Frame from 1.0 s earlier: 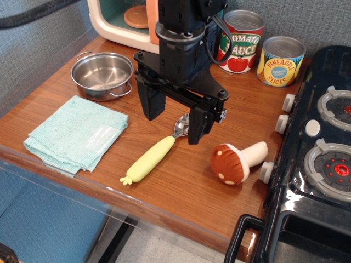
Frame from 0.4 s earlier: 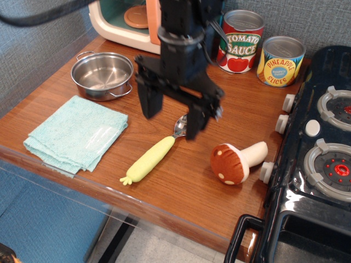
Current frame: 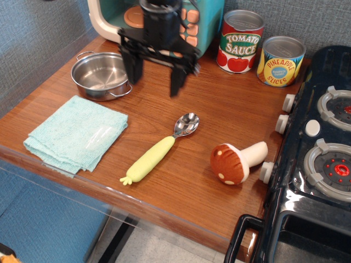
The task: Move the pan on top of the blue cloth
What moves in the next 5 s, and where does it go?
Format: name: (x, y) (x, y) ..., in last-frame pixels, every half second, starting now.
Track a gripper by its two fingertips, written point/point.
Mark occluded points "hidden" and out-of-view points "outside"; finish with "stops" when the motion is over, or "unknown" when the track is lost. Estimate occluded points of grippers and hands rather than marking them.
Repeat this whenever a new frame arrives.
small steel pan: (103, 76) (103, 76) (103, 76) (96, 76) (93, 76) (93, 76) (93, 76) (95, 72) (99, 65) (92, 80) (80, 125)
black robot gripper: (134, 84)/(174, 96) (109, 70)/(147, 76) (104, 81)/(140, 84) (109, 75)/(127, 78) (102, 31)/(109, 32) (102, 50)/(122, 52) (112, 77)/(145, 80) (117, 76)/(140, 80) (122, 65)/(131, 67) (120, 83)/(128, 86) (109, 130)/(117, 133)

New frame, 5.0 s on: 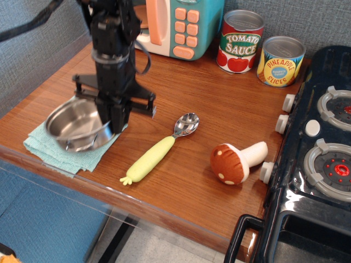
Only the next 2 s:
small steel pan: (80, 125) (61, 130) (49, 125) (52, 128) (56, 129)
black robot gripper: (109, 130)/(117, 133) (90, 136)/(98, 138) (79, 131)/(88, 134) (82, 134)/(91, 137) (79, 121)/(107, 126)

